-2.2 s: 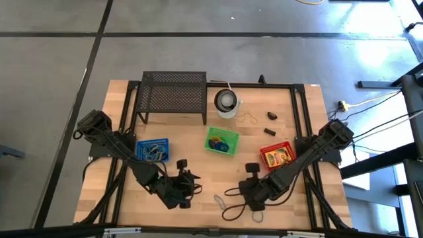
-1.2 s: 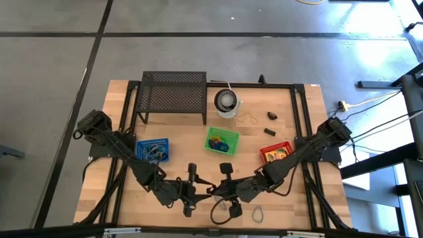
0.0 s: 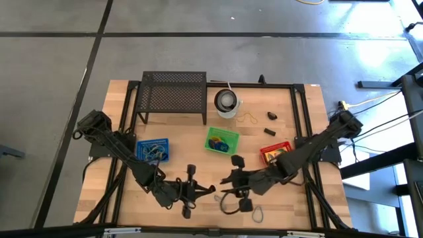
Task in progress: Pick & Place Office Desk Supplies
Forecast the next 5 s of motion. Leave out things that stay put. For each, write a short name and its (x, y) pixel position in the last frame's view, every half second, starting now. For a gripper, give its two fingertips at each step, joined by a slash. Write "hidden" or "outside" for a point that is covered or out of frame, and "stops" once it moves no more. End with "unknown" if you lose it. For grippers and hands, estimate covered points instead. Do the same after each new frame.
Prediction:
small black clip: (212, 188) (201, 177) hidden hidden hidden hidden hidden hidden hidden hidden hidden
robot's left gripper: (211, 191)/(211, 191) (207, 180)/(207, 180) (162, 150)/(163, 151) (153, 149)/(153, 150) (154, 149)/(157, 152) (156, 148)/(160, 153) (162, 145)/(166, 150) (168, 151)/(171, 157) stops
robot's right gripper: (221, 192)/(220, 185) (226, 190)/(225, 183) (227, 189)/(227, 183) (227, 189)/(227, 183) (234, 195)/(234, 189) (247, 204)/(247, 199) (260, 206)/(261, 202) (257, 206)/(258, 202) (257, 208)/(257, 204) stops

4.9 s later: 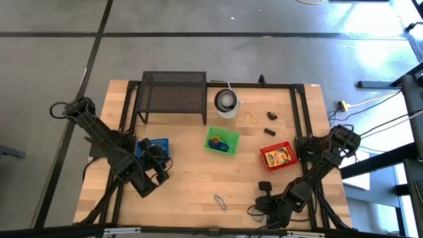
gray rubber band: (258, 214) (241, 196) (226, 178) (218, 167) (216, 164) (215, 164) (212, 163) (210, 161) hidden hidden hidden
robot's left gripper: (168, 152)/(171, 158) (177, 154)/(180, 161) (195, 170)/(196, 181) (206, 160)/(209, 172) (213, 159)/(215, 170) (214, 161)/(215, 166) (215, 166)/(215, 166) (211, 165)/(211, 165) (172, 151)/(172, 151) (156, 150)/(156, 150) (153, 150)/(157, 153)
robot's right gripper: (256, 207)/(255, 207) (245, 194)/(245, 194) (228, 174)/(228, 174) (218, 155)/(218, 155) (216, 159)/(216, 159) (216, 159)/(216, 159) (215, 161)/(216, 157) (221, 173)/(225, 160) (221, 183)/(223, 170) (220, 183)/(221, 170) (219, 180)/(221, 167)

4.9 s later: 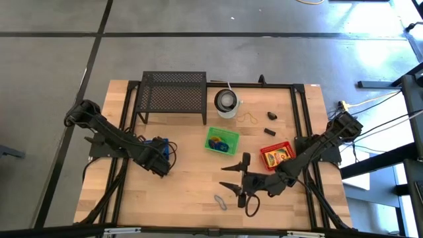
narrow gray rubber band: (220, 202) (220, 202) (220, 202) (220, 202) (220, 202) (221, 201) (220, 197) (213, 184) (208, 175) (192, 167) (172, 159)
robot's left gripper: (154, 150)/(156, 153) (162, 149)/(166, 154) (188, 164)/(191, 171) (209, 183)/(208, 190) (215, 196)/(212, 202) (219, 195)/(216, 202) (218, 196)/(218, 196) (210, 180)/(210, 180) (204, 167)/(204, 167) (185, 157)/(185, 158) (152, 151)/(153, 151)
robot's right gripper: (220, 182)/(221, 169) (221, 188)/(222, 176) (231, 199)/(229, 188) (222, 178)/(224, 166) (220, 174)/(222, 162) (220, 172)/(222, 161) (220, 172)/(222, 161) (220, 172)/(222, 160) (219, 167)/(221, 156) stops

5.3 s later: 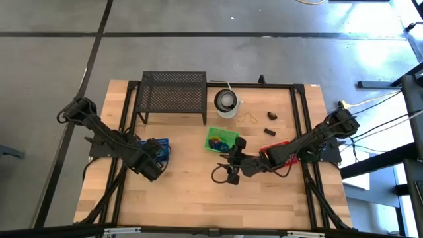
black staple remover: (272, 116) (272, 116) (272, 116) hidden hidden hidden hidden hidden (263, 121) (241, 133) (219, 145)
robot's left gripper: (151, 151)/(152, 151) (150, 149)/(154, 153) (157, 147)/(161, 151) (159, 145)/(163, 150) (159, 145)/(163, 150) (160, 144)/(164, 149) (161, 144)/(165, 149) (162, 145)/(165, 150) (166, 145)/(170, 150) (185, 150)/(188, 157) (200, 160)/(202, 167)
robot's right gripper: (218, 163)/(220, 152) (217, 160)/(220, 150) (215, 157)/(219, 147) (245, 138)/(251, 129) (269, 126)/(277, 120) (269, 116)/(277, 112) (268, 119)/(276, 115) (271, 118)/(271, 118) (270, 114)/(270, 114) (241, 119)/(241, 118) (222, 144)/(222, 144)

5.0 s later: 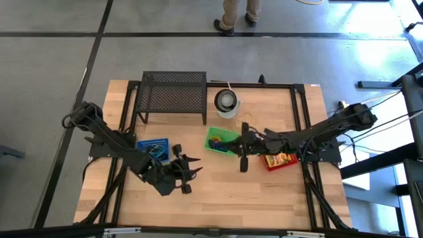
black staple remover: (219, 145) (220, 156) (221, 163) (221, 163) (221, 162) (221, 162) (221, 162) (221, 162) (221, 161) (219, 161) hidden
robot's left gripper: (200, 160)/(202, 167) (216, 163)/(218, 171) (221, 162)/(222, 170) (224, 164)/(224, 172) (222, 160)/(223, 167) (220, 157)/(222, 167) (223, 158)/(225, 169) (224, 162)/(224, 164) (224, 162)/(224, 162) (216, 161)/(216, 161) (176, 150)/(176, 150)
robot's right gripper: (222, 144)/(222, 144) (220, 160)/(220, 159) (221, 164)/(221, 163) (221, 163)/(221, 162) (221, 163)/(221, 162) (221, 163)/(221, 162) (221, 163)/(221, 162) (221, 163)/(221, 162) (221, 163)/(220, 159) (222, 165)/(221, 156) (223, 166)/(222, 157)

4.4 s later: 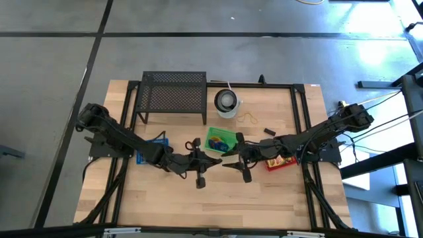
robot's left gripper: (220, 162)/(220, 162) (185, 152)/(186, 153) (154, 150)/(154, 150) (148, 150)/(150, 152) (149, 151)/(152, 155) (140, 147)/(145, 152) (145, 150)/(150, 155) (159, 148)/(163, 153) (162, 143)/(166, 149) stops
robot's right gripper: (222, 165)/(221, 156) (223, 166)/(222, 157) (223, 166)/(222, 157) (222, 162)/(222, 153) (222, 156)/(223, 147) (222, 156)/(223, 147) (222, 156)/(223, 147) (231, 135)/(236, 128) (249, 127)/(255, 123) (266, 132)/(272, 129) (267, 133)/(273, 129)

